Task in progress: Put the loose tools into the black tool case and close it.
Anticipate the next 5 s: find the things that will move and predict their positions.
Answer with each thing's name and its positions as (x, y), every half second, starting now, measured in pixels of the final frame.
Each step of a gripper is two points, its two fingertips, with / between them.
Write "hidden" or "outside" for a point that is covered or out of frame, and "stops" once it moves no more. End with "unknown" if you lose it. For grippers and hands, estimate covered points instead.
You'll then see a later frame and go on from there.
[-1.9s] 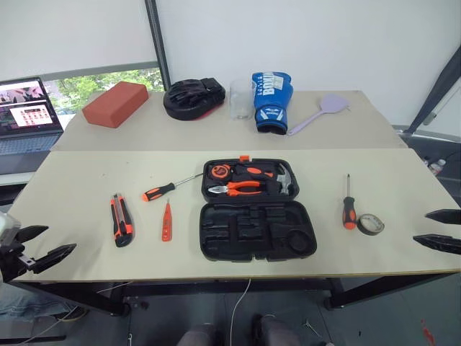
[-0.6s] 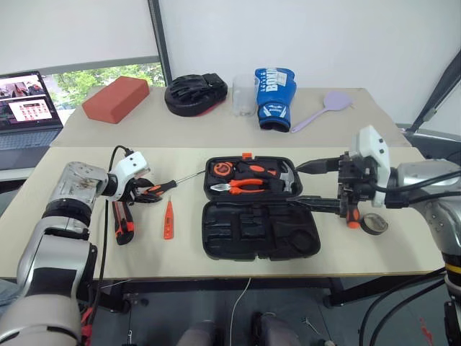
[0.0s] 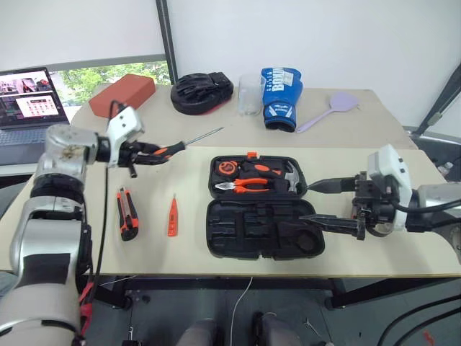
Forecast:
black and orange screwdriver: (180, 146) (236, 194) (240, 201) (243, 209) (244, 209) (246, 210) (247, 210) (246, 210) (241, 211) stops
black and orange screwdriver: (357, 207) (354, 206) (356, 207) (357, 208) (358, 208) (360, 209) (359, 208) (357, 208) (349, 206) stops
roll of black tape: (379, 226) (376, 225) (378, 226) (380, 226) (380, 226) (381, 227) (380, 227) (379, 226) (371, 224) stops
left gripper: (163, 149)/(169, 159) (216, 191)/(216, 202) (225, 198)/(226, 208) (235, 204)/(236, 214) (245, 202)/(248, 210) (247, 206)/(249, 210) (236, 182)/(242, 195) (220, 152)/(232, 177) (211, 160)/(221, 186) (212, 168)/(220, 196) (211, 172)/(219, 201)
right gripper: (306, 187)/(298, 218) (317, 191)/(306, 220) (318, 191)/(306, 218) (319, 190)/(305, 217) (321, 188)/(306, 215) (321, 190)/(306, 215) (339, 187)/(318, 207) (361, 184)/(333, 197) (371, 201)/(342, 202) (358, 203)/(338, 204) (354, 201)/(338, 201)

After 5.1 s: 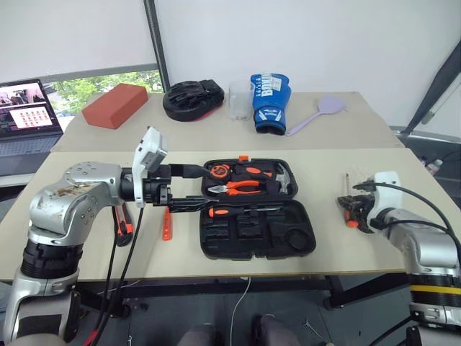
black and orange screwdriver: (350, 205) (343, 204) (321, 206) (290, 209) (262, 212) (263, 216) (265, 220) (264, 223) stops
left gripper: (211, 172)/(219, 202) (212, 170)/(220, 199) (211, 178)/(216, 210) (210, 190)/(210, 226) (208, 200)/(205, 237) (208, 198)/(205, 235) (207, 196)/(205, 233) stops
right gripper: (353, 201)/(339, 200) (348, 205)/(334, 208) (328, 207)/(317, 211) (295, 206)/(290, 213) (267, 206)/(264, 214) (265, 205)/(261, 214) (263, 203)/(258, 214) (264, 208)/(262, 215) (265, 220)/(263, 226) (262, 220)/(261, 224) (261, 220)/(260, 224)

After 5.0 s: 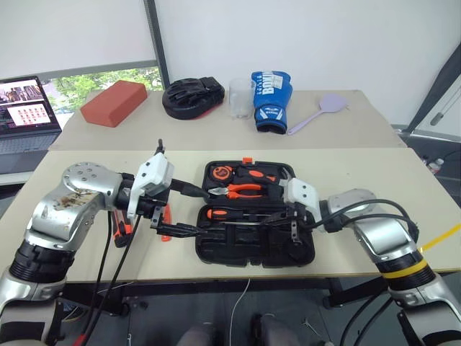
orange voltage tester pen: (167, 222) (166, 222) (166, 223) (166, 223) (170, 220) (167, 222) (165, 221) (181, 209) (214, 223) (231, 226) (231, 227)
orange and black utility knife: (122, 221) (121, 221) (121, 222) (121, 221) (126, 218) (123, 220) (128, 218) (124, 219) (128, 217) stops
roll of black tape: (370, 226) (370, 226) (369, 226) (369, 226) (373, 228) (371, 227) (375, 229) (373, 227) (376, 228) (380, 230) (380, 230)
left gripper: (210, 196)/(207, 232) (212, 195)/(209, 231) (211, 198)/(209, 232) (157, 201)/(173, 224) (133, 212)/(158, 224) (162, 218)/(174, 217) (167, 218)/(174, 216) (188, 200)/(191, 204) (220, 217)/(220, 223) (236, 221)/(234, 228) (241, 223)/(241, 230)
right gripper: (261, 220)/(260, 224) (258, 216)/(256, 220) (258, 216)/(256, 221) (259, 191)/(255, 212) (259, 189)/(254, 218) (257, 190)/(251, 222) (259, 193)/(252, 226) (270, 209)/(264, 244) (277, 214)/(269, 250) (278, 213)/(267, 247) (278, 213)/(267, 246)

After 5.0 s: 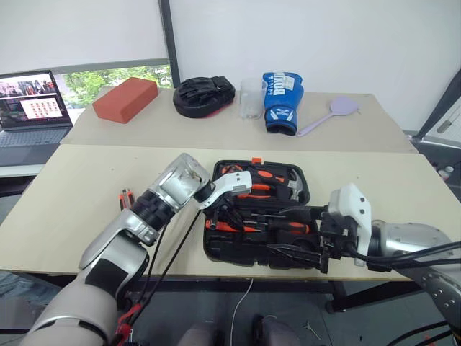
orange voltage tester pen: (231, 227) (233, 228) (235, 228) (233, 228) (233, 228) (233, 228) (233, 228) (233, 229) (235, 234) stops
left gripper: (241, 223)/(241, 230) (244, 223)/(243, 230) (246, 224)/(246, 231) (245, 225)/(245, 232) (236, 189)/(240, 197) (236, 213)/(238, 217) (235, 223)/(236, 228) (236, 212)/(237, 217) (233, 223)/(235, 227) (237, 221)/(238, 225) (220, 223)/(224, 229)

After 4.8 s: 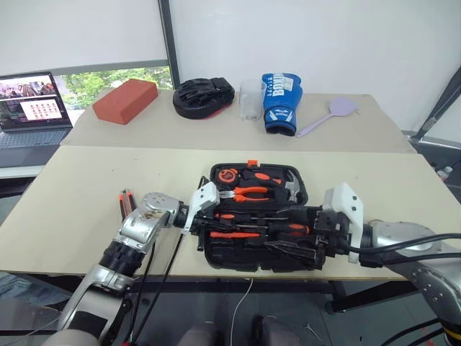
orange and black utility knife: (129, 216) (128, 217) (126, 218) (126, 219) (124, 220) (166, 223) (209, 226) (245, 236) (246, 243) (248, 250) (249, 254)
left gripper: (233, 226)/(234, 230) (199, 219)/(209, 227) (164, 212)/(184, 223) (139, 210)/(158, 216) (130, 220)/(138, 213) (166, 220)/(170, 222) (202, 220)/(203, 232) (233, 226)/(230, 243) (239, 228)/(236, 247) (246, 230)/(242, 251) (239, 236)/(236, 251)
right gripper: (277, 213)/(264, 243) (269, 202)/(258, 233) (261, 192)/(251, 224) (252, 188)/(244, 220) (243, 193)/(238, 226) (258, 203)/(252, 237) (273, 214)/(266, 248) (289, 226)/(279, 259) (289, 222)/(278, 254) (289, 218)/(277, 248) (290, 217)/(276, 247)

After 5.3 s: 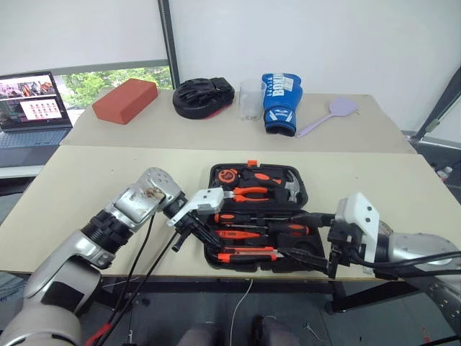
roll of black tape: (379, 231) (379, 231) (381, 232) (383, 233) (381, 232) (380, 232) (378, 230) (373, 228) (362, 229) (327, 240) (307, 247)
left gripper: (223, 243)/(221, 248) (228, 245)/(227, 250) (239, 246)/(237, 251) (251, 246)/(249, 251) (245, 247)/(243, 252) (242, 239)/(241, 248) (234, 189)/(237, 217) (225, 196)/(222, 230) (221, 201)/(218, 237) (218, 209)/(215, 245) (217, 214)/(213, 250)
right gripper: (290, 219)/(277, 249) (287, 232)/(276, 266) (288, 232)/(276, 266) (288, 232)/(277, 266) (290, 233)/(277, 267) (300, 234)/(287, 265) (348, 238)/(331, 260) (376, 224)/(354, 236) (354, 223)/(343, 232) (319, 238)/(313, 248) (299, 249)/(293, 265)

